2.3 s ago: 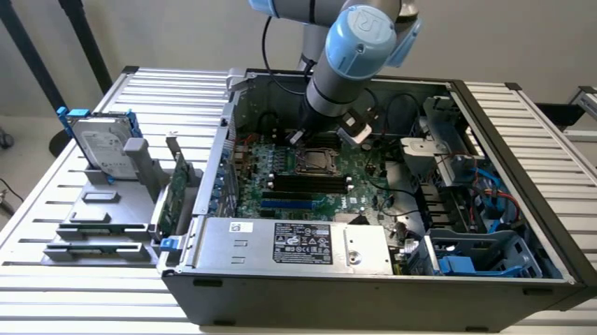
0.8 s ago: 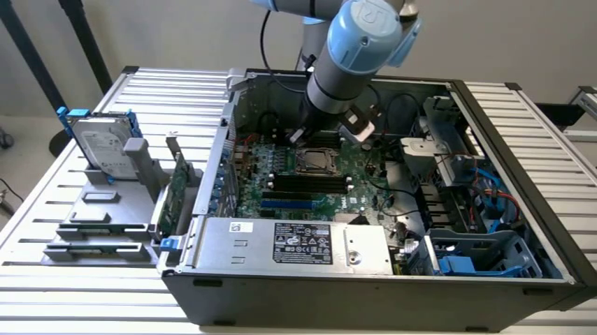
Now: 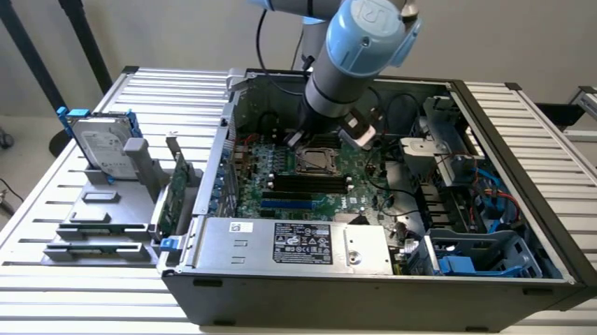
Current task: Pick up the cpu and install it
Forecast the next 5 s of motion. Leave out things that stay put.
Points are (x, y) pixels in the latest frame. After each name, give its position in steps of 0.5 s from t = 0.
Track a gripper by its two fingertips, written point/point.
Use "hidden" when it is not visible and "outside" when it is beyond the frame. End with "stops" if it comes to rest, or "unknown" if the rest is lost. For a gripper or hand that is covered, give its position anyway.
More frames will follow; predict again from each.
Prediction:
gripper: (304, 146)/(304, 146) (304, 148)/(304, 148) (305, 150)/(305, 149) (305, 153)/(306, 153) (306, 157)/(306, 157) (305, 159)/(305, 159) (303, 161)/(303, 160) stops

